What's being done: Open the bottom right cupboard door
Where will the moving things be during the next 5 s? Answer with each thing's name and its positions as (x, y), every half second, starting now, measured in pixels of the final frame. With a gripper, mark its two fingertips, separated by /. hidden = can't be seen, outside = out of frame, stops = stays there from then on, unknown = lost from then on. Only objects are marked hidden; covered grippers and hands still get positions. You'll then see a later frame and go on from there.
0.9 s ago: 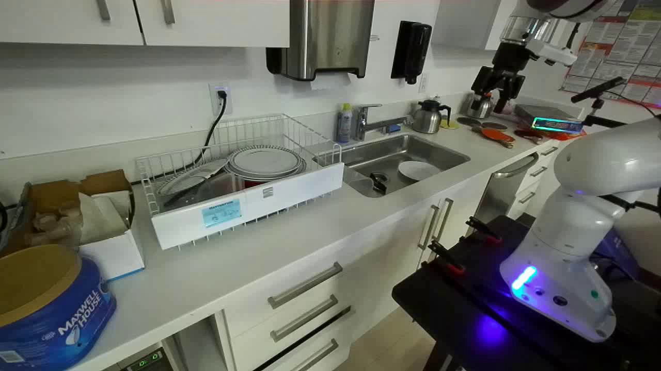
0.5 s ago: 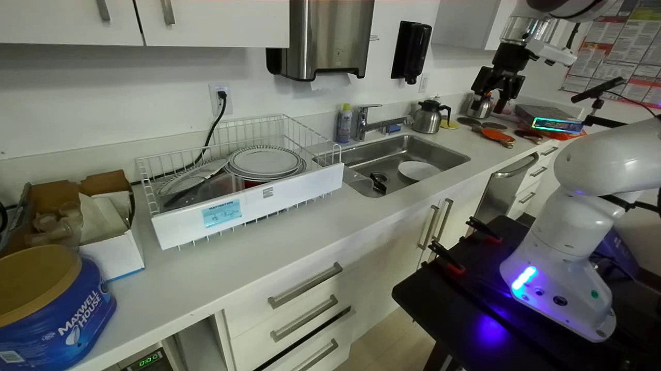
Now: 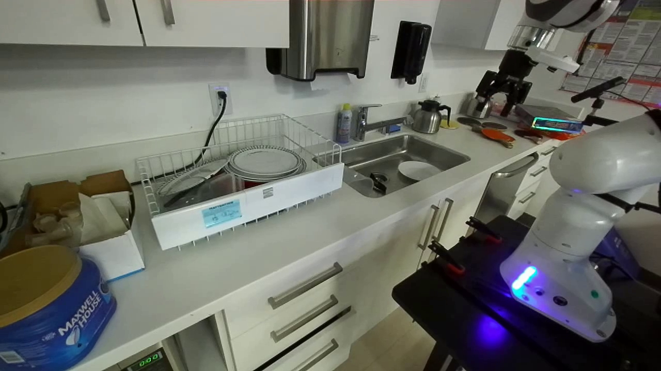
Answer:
gripper: (501, 116)/(479, 111) (515, 133)/(490, 125) (521, 155)/(497, 143) (535, 173)/(512, 159) (534, 173)/(512, 159) (521, 186)/(506, 169) (505, 204)/(496, 186) (496, 215)/(491, 198) (486, 221)/(483, 205) (477, 223)/(477, 207) (475, 222)/(476, 207)

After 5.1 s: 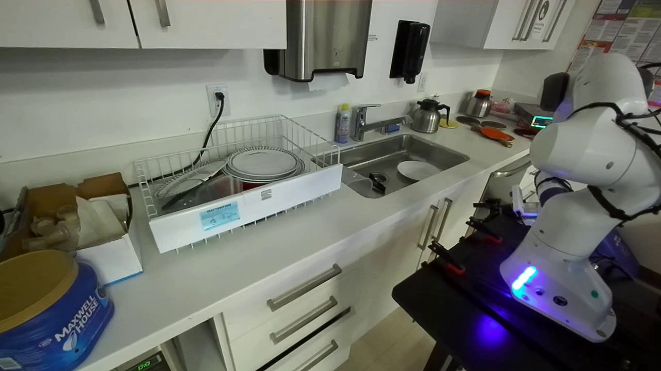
white cupboard door with metal handle: (447, 230) (447, 230) (447, 230) (447, 230) (447, 230) (448, 230) (451, 233) (460, 238) (474, 242) (491, 244) (500, 243)
gripper: (474, 222)/(475, 207) (463, 221)/(466, 207) (447, 225)/(452, 213) (443, 219)/(450, 208) (443, 214)/(445, 209) (443, 213)/(444, 211) (450, 216)/(452, 214) (465, 224)/(466, 221) (490, 232)/(490, 229) (523, 238)/(522, 235) (542, 238)/(540, 232)

